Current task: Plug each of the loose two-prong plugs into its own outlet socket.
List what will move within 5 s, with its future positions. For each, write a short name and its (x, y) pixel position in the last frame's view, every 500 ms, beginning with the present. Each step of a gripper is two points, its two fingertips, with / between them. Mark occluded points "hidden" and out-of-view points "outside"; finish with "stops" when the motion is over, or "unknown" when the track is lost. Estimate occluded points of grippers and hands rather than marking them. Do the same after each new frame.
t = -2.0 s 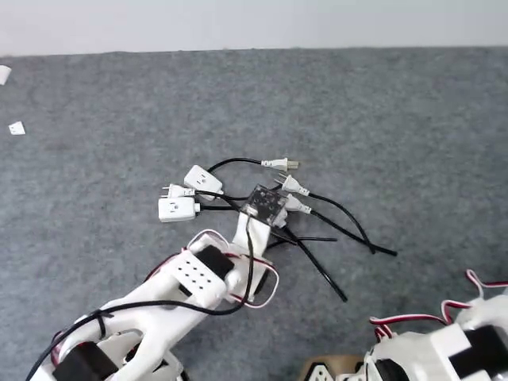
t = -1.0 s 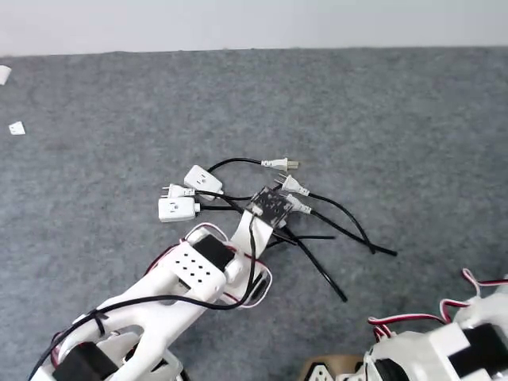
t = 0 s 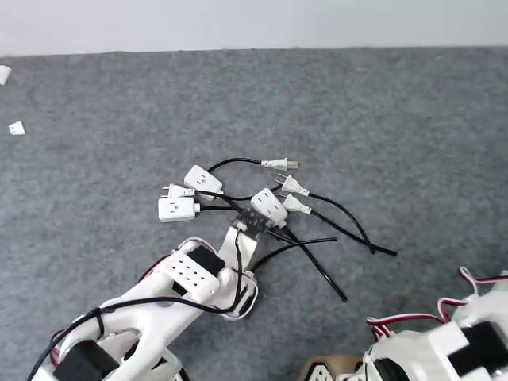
white socket block with black cord: (252, 274) (248, 266) (248, 243) (248, 216) (243, 233) (242, 240) stops
left gripper: (225, 279)/(245, 294) (223, 271)/(244, 285) (224, 254)/(247, 265) (227, 234)/(251, 243) (224, 250)/(248, 255) (224, 255)/(258, 260) (211, 250)/(255, 247) (188, 242)/(234, 230) (170, 234)/(215, 223) (168, 228)/(212, 217) (165, 222)/(208, 210)
right gripper: outside outside outside outside outside (456, 258)/(476, 268) (419, 244)/(444, 252) (374, 232)/(404, 235) (362, 237)/(389, 235) (361, 242)/(382, 238) (360, 246)/(375, 240)

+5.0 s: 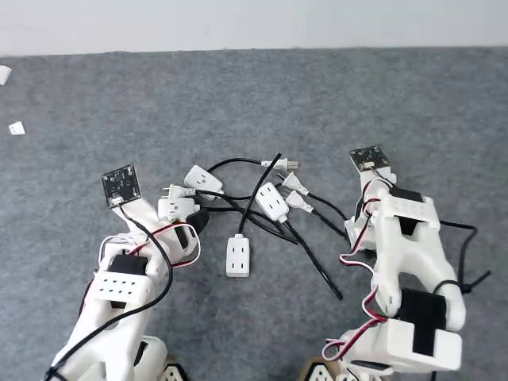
white plug with black cord: (320, 202) (325, 202) (356, 202) (355, 212) (355, 212) (355, 212) (355, 212) (355, 212) (373, 216) (422, 240) (434, 259)
right gripper: (360, 246)/(375, 240) (367, 244)/(378, 240) (408, 243)/(421, 245) (401, 248)/(424, 248) (368, 221)/(395, 217) (343, 201)/(371, 193) (333, 198)/(357, 186) (335, 198)/(349, 190) (351, 200)/(363, 194) (404, 228)/(417, 218) (415, 255)/(427, 240)

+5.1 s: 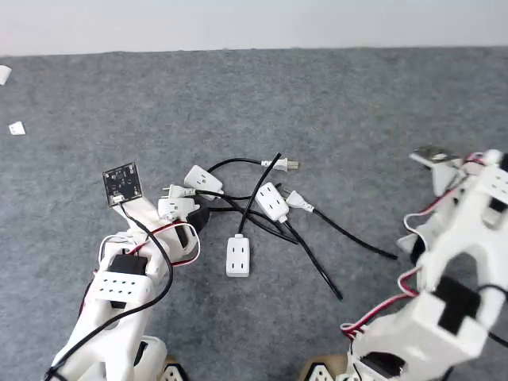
white plug with black cord: (434, 262) (431, 246) hidden (429, 244) (426, 241) (424, 237) (421, 233) (412, 221) (403, 210) (355, 198) (339, 198)
right gripper: (415, 260)/(426, 244) (425, 250)/(429, 235) (412, 224)/(418, 209) (439, 248)/(442, 232) (432, 245)/(434, 230) (425, 243)/(426, 228) (417, 239)/(417, 225) (407, 230)/(404, 217) (397, 220)/(391, 209) (350, 202)/(359, 197) (334, 205)/(350, 200)

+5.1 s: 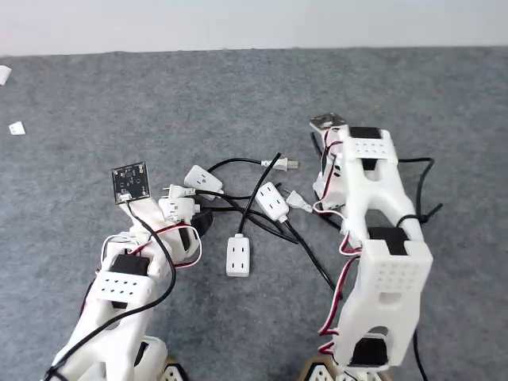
white plug with black cord: (338, 198) (338, 198) (338, 198) (338, 198) (338, 198) (337, 198) (311, 181) (268, 180) (224, 197) (209, 206) (212, 208)
left gripper: (170, 218)/(211, 212) (170, 218)/(211, 212) (170, 218)/(211, 212) (170, 218)/(211, 212) (170, 218)/(211, 212) (171, 219)/(212, 213) (174, 226)/(207, 226) (179, 235)/(204, 241) (183, 241)/(205, 251) (185, 248)/(204, 263) (187, 252)/(203, 267)
right gripper: (333, 206)/(349, 202) (338, 210)/(360, 207) (340, 215)/(365, 212) (338, 218)/(362, 214) (338, 219)/(360, 214) (338, 219)/(356, 214) (316, 209)/(331, 203) (279, 213)/(294, 206) (244, 232)/(257, 222) (230, 239)/(243, 229) (231, 238)/(244, 228)

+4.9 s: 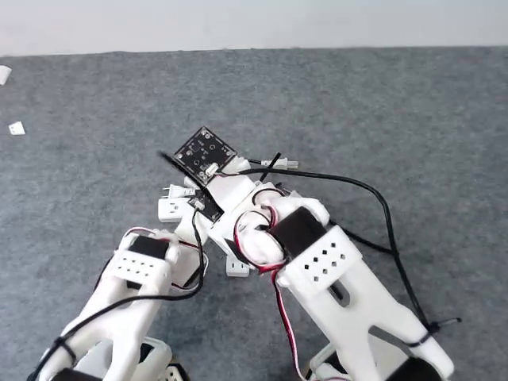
white socket block with black cord: (243, 240) (243, 240) (243, 240) (243, 240) (245, 244) (249, 254) (253, 258) (257, 260) (265, 252) hidden hidden
white plug with black cord: (212, 208) hidden hidden hidden hidden hidden hidden (230, 221) (239, 209) hidden hidden
left gripper: (186, 256)/(202, 272) (190, 238)/(206, 247) (149, 204)/(157, 202) (149, 201)/(156, 199) (148, 199)/(156, 197) (148, 199)/(156, 197) (148, 199)/(156, 197) (148, 199)/(156, 197) (149, 203)/(156, 200) (151, 211)/(158, 209) (152, 212)/(164, 209)
right gripper: (231, 240)/(244, 229) (233, 231)/(247, 222) (239, 232)/(255, 227) (237, 237)/(253, 232) (236, 245)/(252, 240) (236, 259)/(252, 252) (240, 264)/(256, 256) (244, 266)/(262, 258) (306, 260)/(323, 255) (436, 264)/(452, 266) (470, 264)/(487, 270)

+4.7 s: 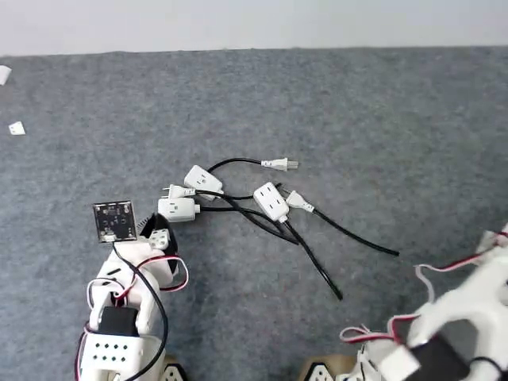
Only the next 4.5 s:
white socket block with black cord: (193, 210) (193, 210) (193, 210) (193, 210) (186, 222) (199, 228) (228, 223) hidden hidden hidden
white plug with black cord: (217, 202) (217, 202) (217, 202) (217, 202) (218, 205) (218, 201) (215, 191) stops
left gripper: (152, 214)/(159, 213) (152, 210)/(168, 207) (152, 206)/(177, 201) (158, 204)/(183, 207) (170, 210)/(190, 225) (191, 219)/(208, 239) (218, 224)/(237, 240) (220, 223)/(237, 234) (205, 218)/(219, 222) (184, 217)/(214, 218)
right gripper: (487, 266)/(503, 271) (458, 262)/(476, 269) (428, 259)/(448, 267) (406, 257)/(429, 268) (402, 256)/(425, 266) stops

